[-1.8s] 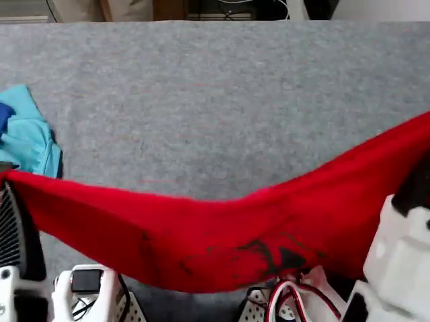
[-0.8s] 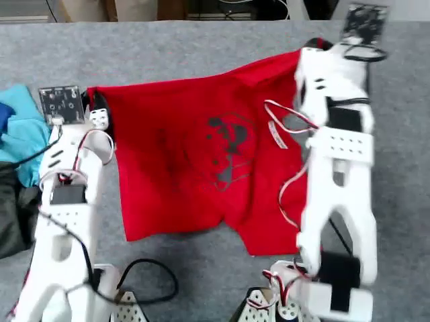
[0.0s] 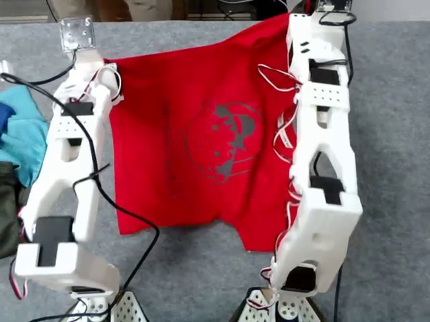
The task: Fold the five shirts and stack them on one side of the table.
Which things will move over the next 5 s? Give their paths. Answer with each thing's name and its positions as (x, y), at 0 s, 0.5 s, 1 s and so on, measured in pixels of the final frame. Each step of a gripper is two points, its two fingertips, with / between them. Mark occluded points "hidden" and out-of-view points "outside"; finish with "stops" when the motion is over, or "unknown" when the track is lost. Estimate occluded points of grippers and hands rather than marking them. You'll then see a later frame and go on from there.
red T-shirt: (220, 134) (219, 148) (219, 162) (222, 167) (226, 170) (227, 175) (227, 180) (229, 183) (230, 184) (229, 187) (230, 191)
left gripper: (110, 68)/(102, 69) (115, 93)/(107, 93) (120, 117)/(112, 118) (122, 128)/(114, 128) (123, 135)/(115, 135) (123, 153)/(116, 154) (123, 174)/(116, 175) (124, 182)/(117, 183) (124, 185)/(116, 186) (123, 191)/(116, 192) (128, 197)/(113, 199)
right gripper: (302, 8)/(311, 7) (301, 34)/(310, 33) (300, 59)/(309, 60) (308, 80)/(317, 80) (318, 99)/(326, 99) (321, 131)/(328, 129) (322, 165)/(329, 163) (325, 197)/(332, 194) (324, 219)/(332, 217) (322, 234)/(330, 231) (322, 238)/(331, 235)

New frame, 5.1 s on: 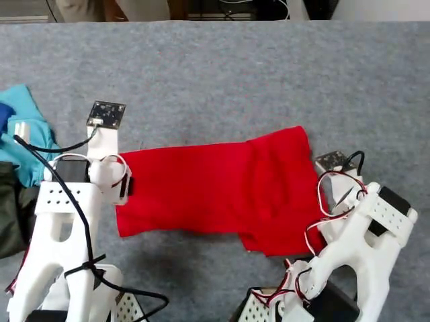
left gripper: (130, 198)/(113, 200) (145, 178)/(124, 180) (155, 164)/(133, 166) (154, 162)/(135, 163) (150, 158)/(136, 159) (144, 149)/(127, 151) (143, 148)/(123, 150) (161, 175)/(136, 175) (167, 197)/(135, 192) (152, 196)/(134, 192) (140, 193)/(130, 191)
right gripper: (322, 238)/(332, 235) (325, 218)/(342, 213) (321, 195)/(344, 191) (306, 168)/(327, 165) (294, 146)/(313, 144) (304, 142)/(318, 141) (311, 138)/(321, 139) stops

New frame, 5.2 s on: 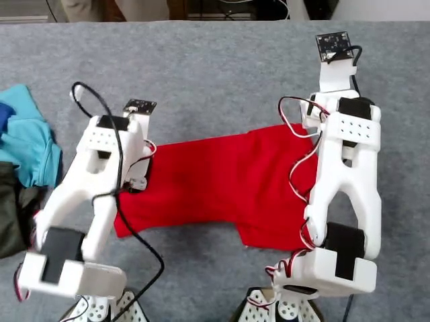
left gripper: (137, 192)/(127, 190) (144, 199)/(126, 196) (147, 203)/(127, 200) (143, 203)/(129, 200) (140, 208)/(131, 205) (142, 231)/(133, 226) (149, 213)/(129, 211) (151, 187)/(124, 186) (138, 173)/(122, 173) (128, 159)/(120, 159) (124, 148)/(114, 149)
right gripper: (311, 135)/(321, 135) (311, 135)/(321, 135) (311, 135)/(321, 135) (311, 135)/(321, 135) (311, 135)/(321, 135) (311, 135)/(321, 135) (311, 134)/(322, 135) (306, 139)/(318, 138) (297, 144)/(309, 143) (297, 143)/(307, 143) (301, 140)/(312, 139)

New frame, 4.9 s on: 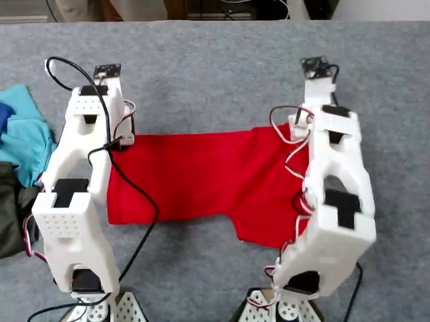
red T-shirt: (220, 180) (220, 180) (220, 180) (220, 180) (220, 180) (220, 180) (219, 180) (218, 180) (216, 179) (211, 174) (208, 171)
left gripper: (124, 150)/(115, 150) (126, 141)/(111, 142) (97, 187)/(79, 192) (80, 213)/(62, 219) (78, 217)/(60, 224) (80, 218)/(62, 224) (81, 218)/(63, 225) stops
right gripper: (298, 140)/(309, 140) (313, 138)/(321, 132) (299, 202)/(301, 189) (286, 233)/(286, 211) (281, 237)/(281, 211) (279, 238)/(279, 214) (279, 233)/(279, 224) (281, 222)/(281, 214) (283, 210)/(283, 202) (284, 186)/(284, 178) (282, 162)/(282, 154)

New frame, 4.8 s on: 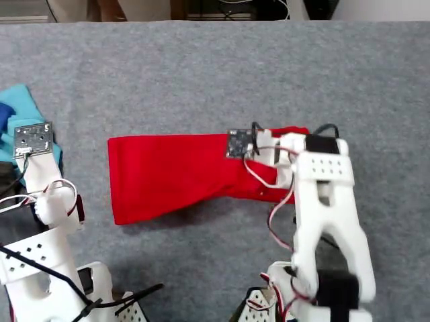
left gripper: (82, 221)/(64, 227) (82, 221)/(64, 227) (82, 221)/(65, 228) (83, 223)/(65, 229) (82, 222)/(65, 228) (81, 221)/(64, 227) (80, 219)/(62, 226) (80, 216)/(60, 224) (93, 192)/(62, 204) (117, 183)/(84, 192) (129, 180)/(104, 185)
right gripper: (284, 164)/(285, 156) (278, 158)/(279, 150) (274, 154)/(274, 142) (271, 164)/(272, 135) (257, 178)/(256, 151) (248, 164)/(246, 142) (241, 155)/(241, 137) (236, 149)/(238, 134) (254, 135)/(261, 121) (267, 137)/(275, 125) (269, 140)/(277, 129)

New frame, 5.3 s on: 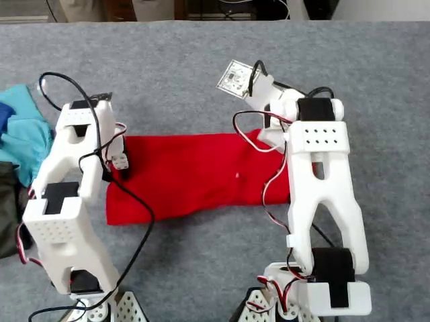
red T-shirt: (206, 173) (204, 173) (204, 168) (217, 165) (233, 164) (246, 166) (252, 167) stops
left gripper: (124, 180)/(110, 181) (119, 181)/(110, 180) (128, 152)/(120, 152) (174, 139)/(165, 137) (215, 138)/(207, 135) (255, 149)/(248, 145) (287, 157)/(280, 153) (304, 165)/(293, 159) (318, 174)/(299, 164) (259, 141)/(242, 136) (232, 144)/(221, 140)
right gripper: (269, 141)/(277, 129) (275, 145)/(283, 134) (336, 141)/(346, 133) (372, 150)/(384, 148) (393, 151)/(404, 153) (393, 150)/(404, 152) (393, 150)/(404, 153) (392, 151)/(403, 153) (391, 152)/(402, 155) (382, 149)/(393, 151) (345, 132)/(357, 130)

